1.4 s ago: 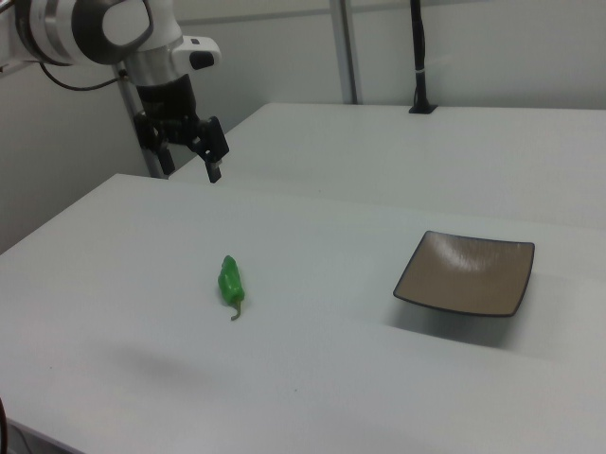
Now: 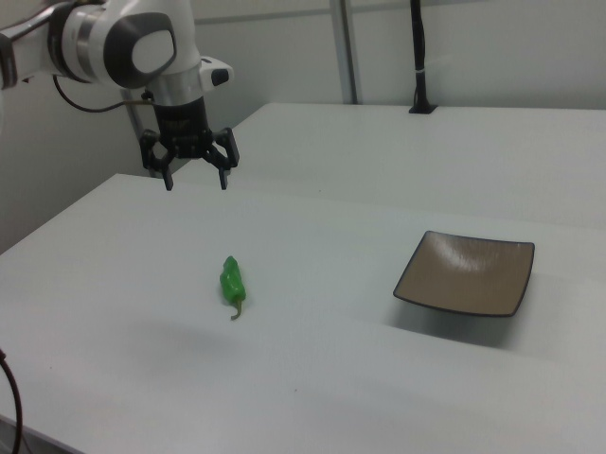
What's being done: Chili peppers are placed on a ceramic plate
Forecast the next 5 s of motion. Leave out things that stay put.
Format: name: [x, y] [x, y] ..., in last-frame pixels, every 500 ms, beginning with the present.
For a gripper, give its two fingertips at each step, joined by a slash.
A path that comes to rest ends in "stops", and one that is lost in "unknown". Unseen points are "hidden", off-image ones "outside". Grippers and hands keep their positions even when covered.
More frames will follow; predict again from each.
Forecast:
green chili pepper: [232, 284] [232, 284] [232, 284] [232, 284] [232, 284] [232, 284] [231, 283] [234, 277] [246, 251] [258, 226] [299, 217]
gripper: [224, 188]/[174, 189] [241, 203]/[194, 205] [252, 223]/[207, 225] [252, 243]/[210, 245] [255, 263]/[213, 266] [252, 278]/[212, 282] [248, 282]/[218, 285] [241, 286]/[225, 288] [241, 271]/[224, 273] [259, 235]/[241, 235] [304, 218]/[285, 218]

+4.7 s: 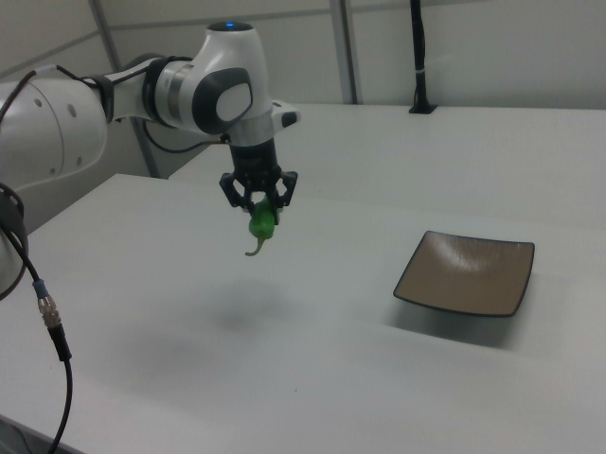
green chili pepper: [263, 216] [323, 218] [383, 228] [434, 251] [444, 256] [454, 261] [462, 266] [468, 271] [474, 276] stops
gripper: [276, 224]/[257, 224] [327, 218]/[307, 218] [397, 230]/[377, 230] [453, 253]/[433, 253] [469, 255]/[450, 256] [474, 264]/[455, 264] [474, 265]/[455, 265] [482, 263]/[444, 264] [483, 237]/[437, 239] [407, 198]/[360, 192] [267, 184]/[222, 172]

